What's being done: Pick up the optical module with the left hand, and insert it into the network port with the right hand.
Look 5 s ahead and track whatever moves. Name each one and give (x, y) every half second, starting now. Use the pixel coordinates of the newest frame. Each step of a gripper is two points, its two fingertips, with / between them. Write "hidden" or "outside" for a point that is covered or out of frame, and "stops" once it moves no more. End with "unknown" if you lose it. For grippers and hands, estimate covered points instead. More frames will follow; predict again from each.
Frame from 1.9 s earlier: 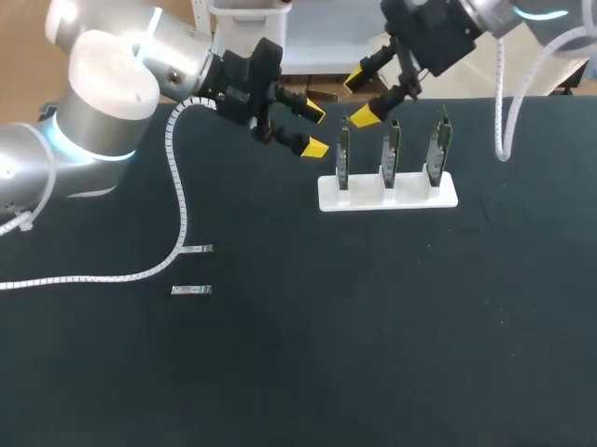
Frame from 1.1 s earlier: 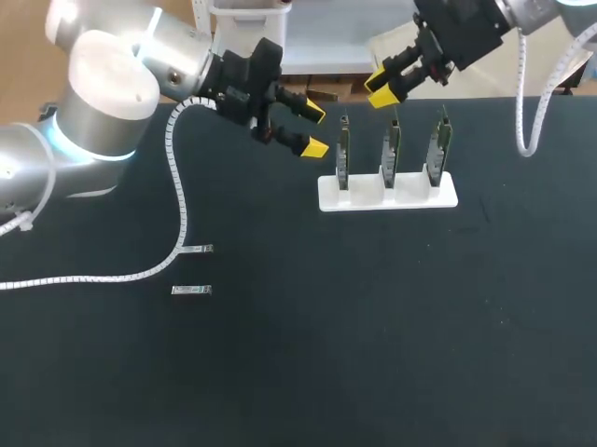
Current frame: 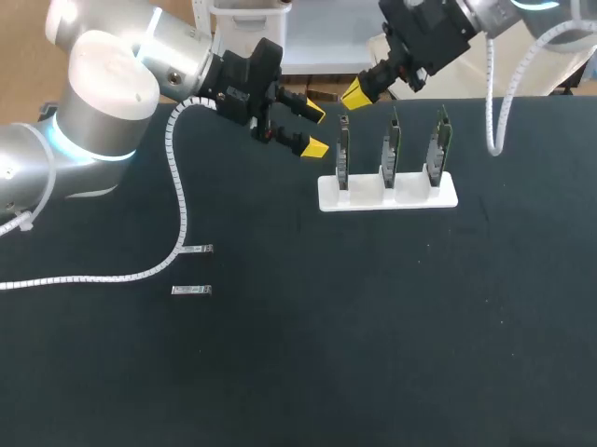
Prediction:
robot's right gripper: (346, 103)/(346, 102) (340, 109)/(340, 109) (338, 113)/(338, 113) (338, 109)/(338, 109) (341, 109)/(341, 109) (342, 113)/(342, 112) (341, 115)/(341, 115) (345, 98)/(345, 98) (398, 89)/(398, 89) (421, 98)/(421, 98) (423, 101)/(422, 101)

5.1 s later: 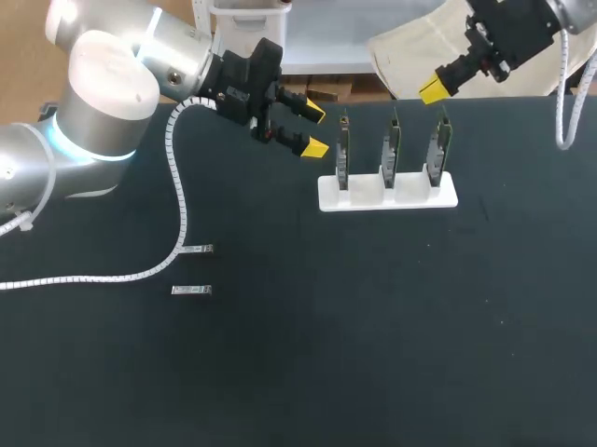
robot's left gripper: (322, 119)/(324, 150) (322, 119)/(324, 150) (322, 119)/(324, 150) (311, 118)/(312, 153) (247, 135)/(247, 171) (195, 156)/(195, 194) (193, 163)/(194, 206) (179, 210)/(175, 254) (175, 219)/(170, 268) (180, 219)/(174, 264) (182, 223)/(178, 264)
robot's right gripper: (422, 97)/(422, 97) (425, 106)/(419, 92) (428, 113)/(416, 85) stops

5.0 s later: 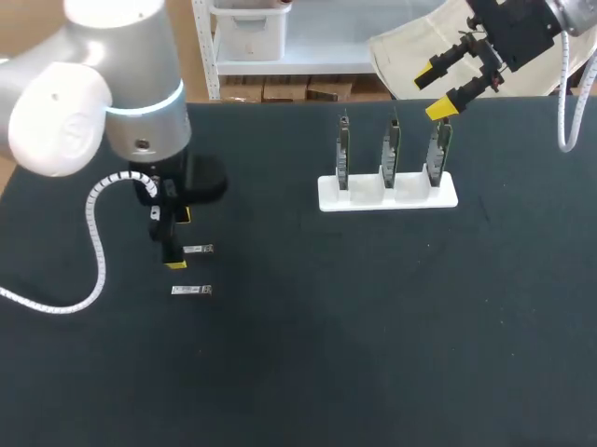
silver optical module: (194, 249) (194, 249) (194, 249) (194, 249) (194, 249) (194, 249) (194, 249) (194, 249) (195, 250) (201, 250) (214, 223)
robot's left gripper: (182, 223)/(178, 264) (187, 227)/(184, 271) (183, 228)/(182, 270) (186, 232)/(185, 272) (187, 236)/(186, 276) (188, 236)/(187, 275) (186, 236)/(185, 275) (187, 239)/(186, 278) (185, 247)/(185, 269) (186, 256)/(186, 261) (202, 234)/(203, 239)

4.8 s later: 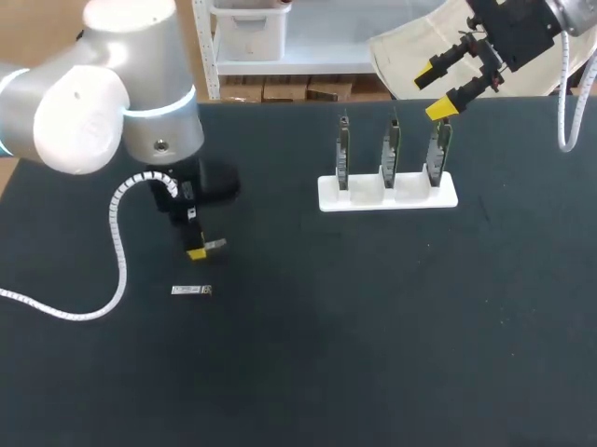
silver optical module: (209, 246) (221, 188) (219, 173) (244, 136) (268, 104) (290, 91) (312, 78) (336, 65) (363, 60) (383, 66) (398, 75)
robot's left gripper: (197, 250)/(197, 255) (211, 197)/(211, 202) (213, 182)/(213, 187) (220, 173)/(219, 179) (271, 106)/(271, 112) (306, 90)/(306, 96) (311, 84)/(311, 91) (330, 72)/(330, 79) (365, 66)/(365, 72) (388, 74)/(388, 79) (399, 84)/(400, 89)

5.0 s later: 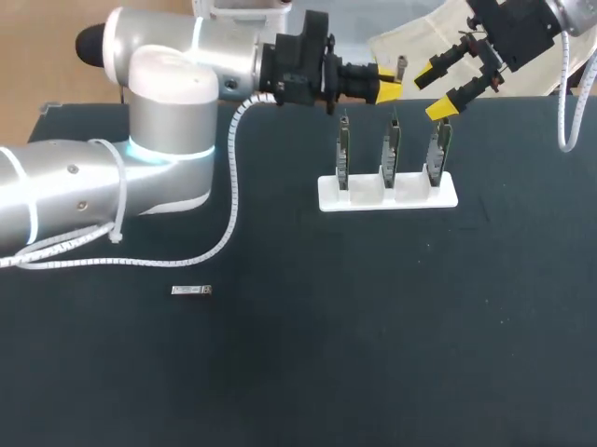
silver optical module: (398, 75) (397, 83) (399, 87) stops
robot's left gripper: (399, 84)/(400, 89) (397, 91)/(398, 96) (399, 95)/(400, 100) (403, 98)/(403, 102) stops

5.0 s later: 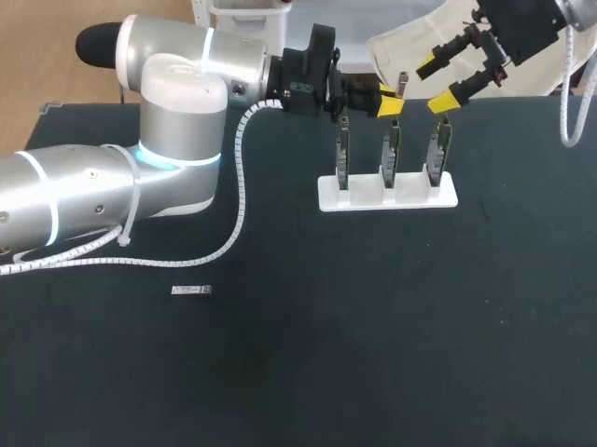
robot's left gripper: (399, 100)/(400, 105) (399, 100)/(400, 105) (399, 100)/(400, 105) (399, 100)/(400, 105) (399, 100)/(400, 105) (399, 100)/(400, 105) (399, 100)/(400, 105) (400, 101)/(401, 105) (398, 93)/(402, 112) (394, 79)/(399, 114) (380, 89)/(387, 122)
robot's right gripper: (430, 106)/(418, 76) (423, 96)/(410, 67) (415, 92)/(401, 63) (401, 97)/(390, 67) (399, 98)/(391, 68) (403, 98)/(395, 67) (401, 90)/(396, 72) (400, 83)/(398, 78) stops

